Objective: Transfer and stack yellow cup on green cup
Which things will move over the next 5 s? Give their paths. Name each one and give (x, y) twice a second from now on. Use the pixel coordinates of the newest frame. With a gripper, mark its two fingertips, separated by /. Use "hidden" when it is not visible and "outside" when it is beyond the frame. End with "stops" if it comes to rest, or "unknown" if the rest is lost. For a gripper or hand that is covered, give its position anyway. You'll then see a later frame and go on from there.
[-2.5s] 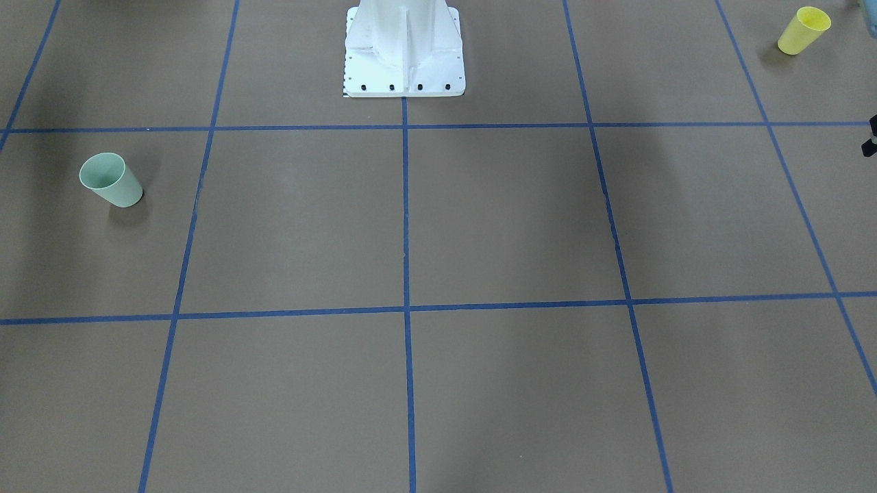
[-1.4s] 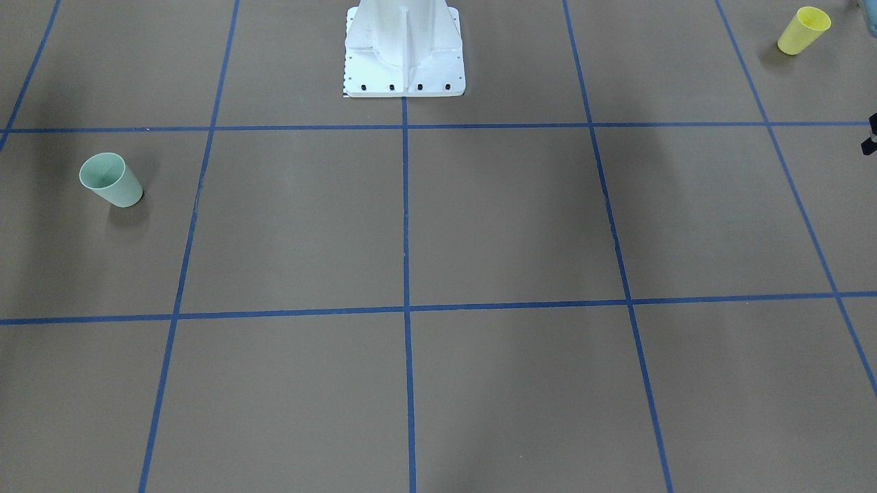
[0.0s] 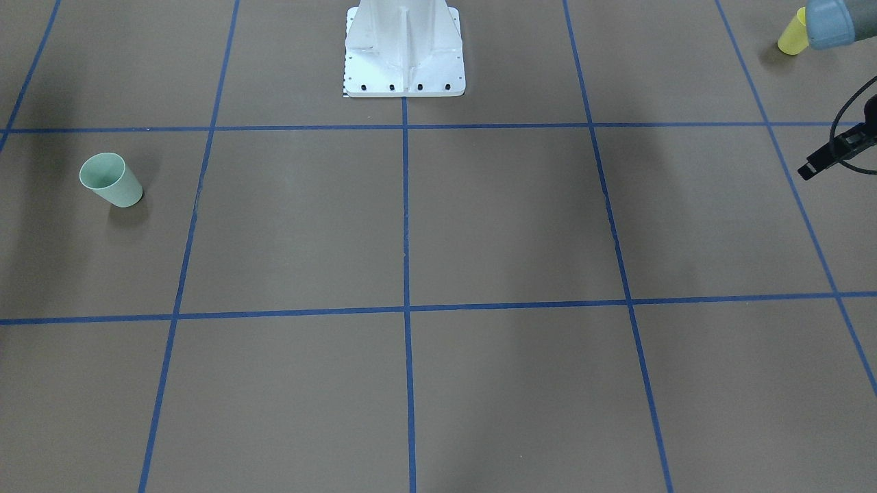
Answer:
robot's left gripper: (843, 157)/(804, 176) (801, 159)/(773, 194) (804, 132)/(793, 174) (789, 83)/(799, 124) (760, 51)/(780, 86) (759, 37)/(782, 68) (774, 31)/(796, 61) (777, 29)/(800, 58) (777, 31)/(802, 58) (782, 30)/(808, 56) (783, 30)/(810, 55)
robot's right gripper: outside outside outside outside outside outside (6, 172)/outside (12, 170)/outside stops

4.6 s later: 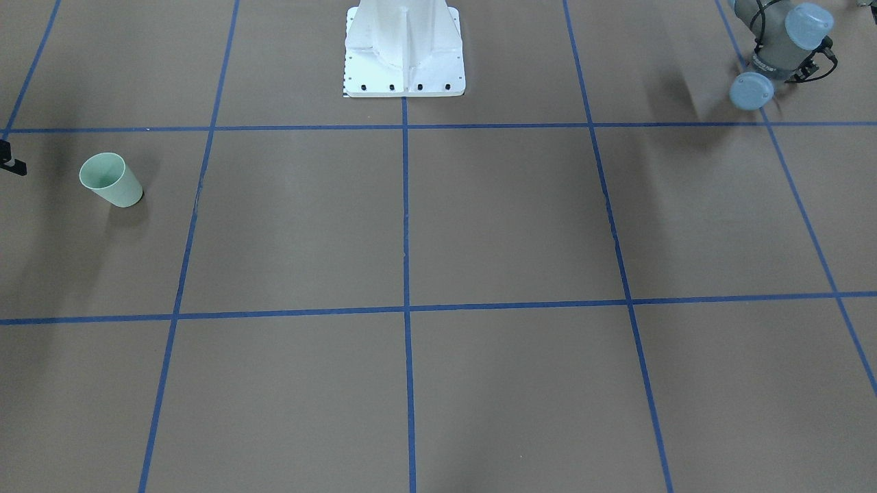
robot's left gripper: (784, 30)/(810, 55) (782, 29)/(809, 54) (777, 27)/(804, 51) (781, 25)/(806, 49) (801, 20)/(820, 37) (841, 2)/(861, 21) outside outside (872, 30)/outside (873, 42)/outside outside
robot's right gripper: (17, 169)/outside (17, 169)/outside (18, 169)/outside (19, 168)/outside (21, 168)/outside (21, 170)/outside (22, 172)/outside (25, 175)/outside (27, 180)/outside (28, 185)/outside (28, 193)/outside

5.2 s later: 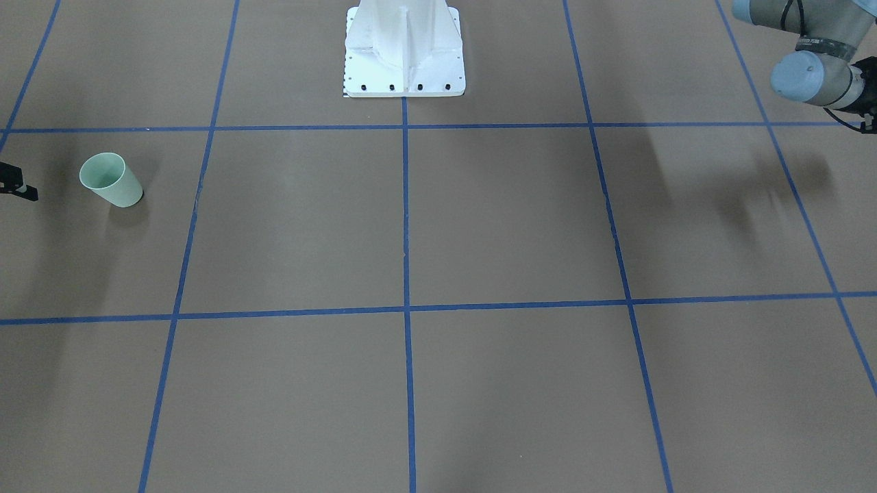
yellow cup: hidden (856, 188) (779, 212) (651, 251) (523, 291) (421, 241) (367, 189) (343, 163) (342, 168) (339, 171) (337, 174)
robot's left gripper: outside outside/(867, 185) (801, 230)/(776, 260) (670, 309)/(631, 322) (531, 316)/(490, 309) (426, 261)/(397, 237) (359, 193)/(340, 162) (351, 187)/(332, 156) (343, 190)/(323, 161) (348, 200)/(328, 172) (346, 201)/(326, 173)
robot's right gripper: (29, 195)/outside (34, 209)/outside (45, 238)/outside (85, 264)/(30, 281) (150, 274)/(94, 286) (220, 270)/(165, 281) (274, 246)/(223, 260) (293, 225)/(243, 239) (319, 193)/(271, 208) (324, 179)/(277, 195) (334, 169)/(289, 184)

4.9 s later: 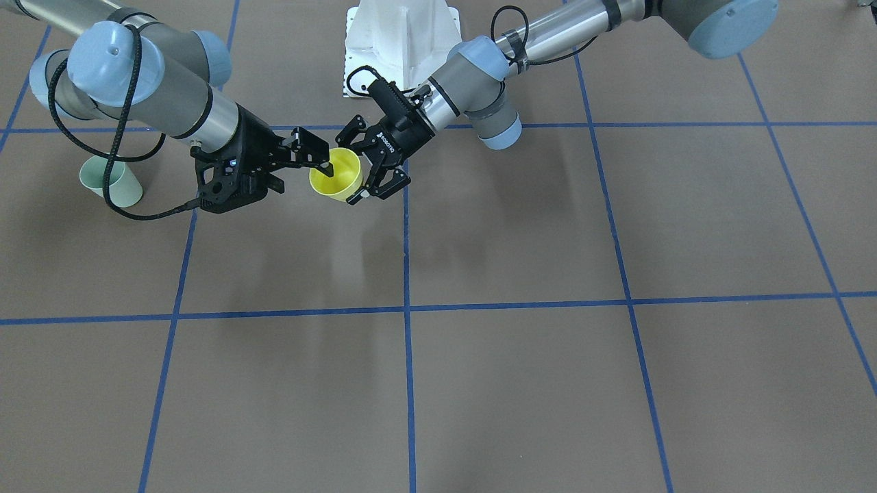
yellow cup: (337, 174) (337, 172) (337, 171) (335, 170) (334, 168) (333, 168) (332, 167) (307, 170) (224, 181) (142, 191) (91, 168)
robot's left gripper: (346, 201)/(327, 173) (347, 201)/(327, 173) (345, 196)/(326, 169) (342, 192)/(325, 165) (344, 195)/(327, 168) (345, 196)/(328, 170) (344, 195)/(327, 168) (342, 187)/(320, 151) (343, 188)/(321, 152) (373, 219)/(338, 189) (408, 264)/(364, 238)
robot's right gripper: (331, 172)/(285, 187) (337, 164)/(293, 181) (336, 167)/(293, 183) (335, 168)/(295, 182) (332, 171)/(299, 183) (331, 172)/(305, 181) (325, 175)/(313, 179) (311, 180)/(310, 181) (262, 199)/(260, 199) (133, 204)/(131, 204) (21, 154)/(19, 155)

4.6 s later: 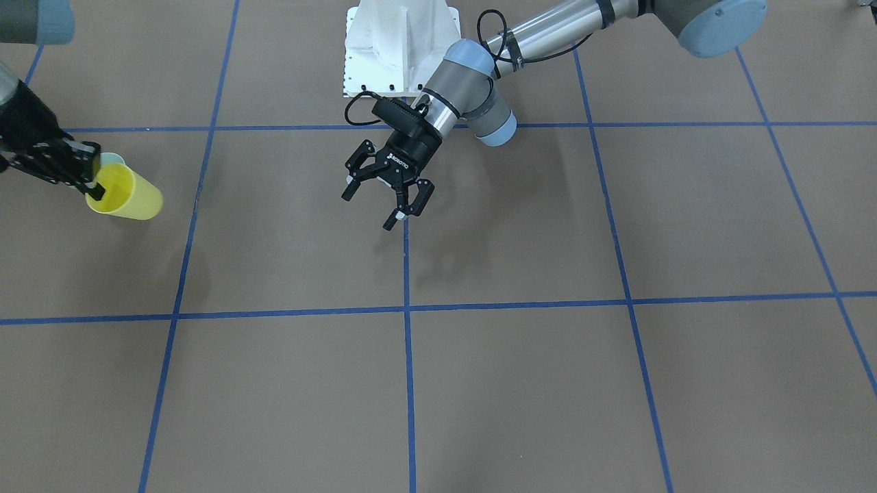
yellow cup: (125, 193) (82, 161) (57, 141) (66, 145) (76, 150) (87, 158) (97, 167) (107, 175) stops
robot's left gripper: (382, 228)/(345, 201) (409, 267)/(366, 241) (414, 270)/(370, 245) (417, 271)/(374, 246) (417, 271)/(374, 246) (417, 271)/(374, 246) (417, 270)/(373, 245) (416, 270)/(372, 245) (428, 285)/(382, 261) (544, 368)/(487, 356) (728, 401)/(659, 398)
robot's right gripper: (99, 197)/(97, 197) (16, 146)/(14, 146) (25, 145)/(23, 145) (41, 150)/(39, 150) (46, 151)/(44, 151) (49, 157)/(48, 157) (48, 160)/(46, 160) (59, 159)/(37, 159) (67, 158)/(13, 158) (27, 193)/outside outside

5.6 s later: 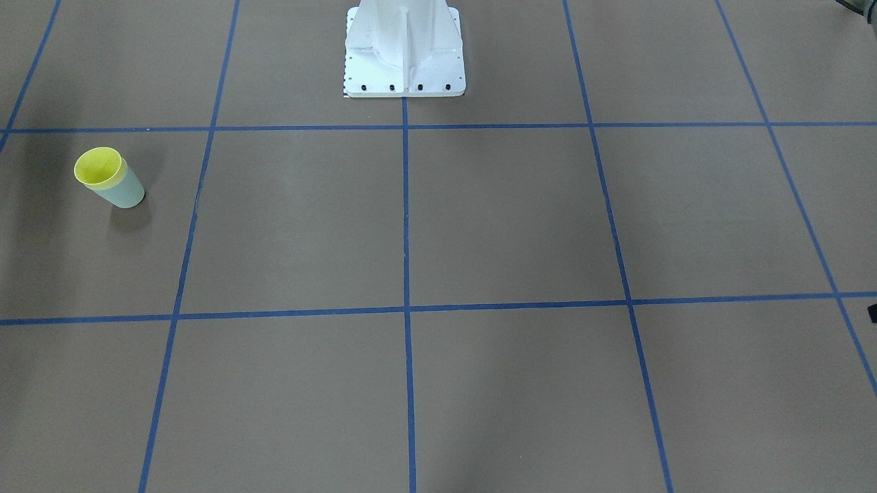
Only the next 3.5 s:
robot's left gripper: outside/(870, 322) outside outside outside outside outside stops

